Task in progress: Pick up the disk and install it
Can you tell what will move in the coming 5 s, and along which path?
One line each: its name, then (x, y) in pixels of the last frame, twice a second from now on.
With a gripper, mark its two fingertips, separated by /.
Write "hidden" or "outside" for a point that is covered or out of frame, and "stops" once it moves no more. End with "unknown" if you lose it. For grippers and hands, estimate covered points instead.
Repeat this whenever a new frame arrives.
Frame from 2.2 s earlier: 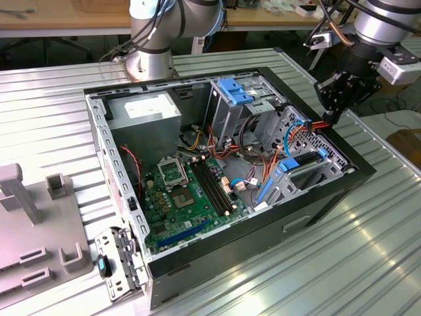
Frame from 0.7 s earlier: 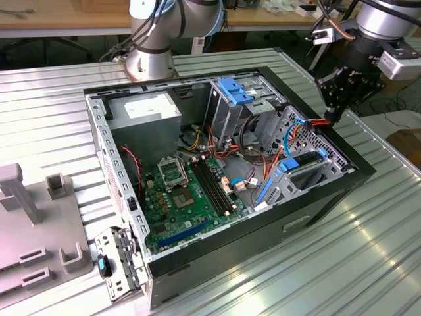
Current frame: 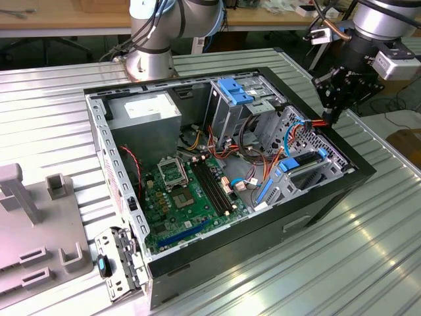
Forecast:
black SATA power plug with coloured wires: (328, 122) (324, 123) (323, 124) (324, 125) (323, 126) (321, 127) (320, 128) (320, 129) (319, 130) stops
gripper: (330, 118)/(333, 118) (325, 119)/(328, 119) (324, 120)/(328, 120) (324, 122)/(328, 122) (324, 123)/(328, 124) (323, 124)/(326, 124) (323, 125)/(326, 125) (323, 125)/(326, 126) (322, 126)/(326, 127) stops

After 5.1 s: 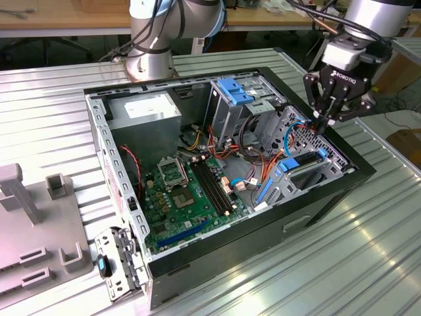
black SATA power plug with coloured wires: (317, 132) (316, 132) (315, 133) (314, 133) (313, 133) (313, 137) (312, 142) (310, 145) (310, 147) stops
gripper: (321, 128)/(324, 129) (320, 128)/(323, 130) (318, 129)/(322, 131) (317, 128)/(320, 130) (316, 129)/(319, 131) (319, 134)/(322, 136) (316, 138)/(319, 140) (316, 141)/(319, 143) (316, 143)/(318, 146) stops

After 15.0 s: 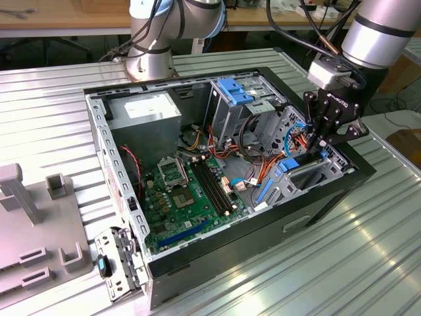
gripper: (314, 146)/(317, 148) (313, 147)/(315, 150) (311, 148)/(314, 151) (311, 149)/(313, 151) (313, 143)/(318, 148) (314, 144)/(316, 146) (315, 145)/(315, 145) (315, 145)/(315, 145) (318, 142)/(318, 142) (325, 131)/(325, 131) (323, 129)/(323, 129)

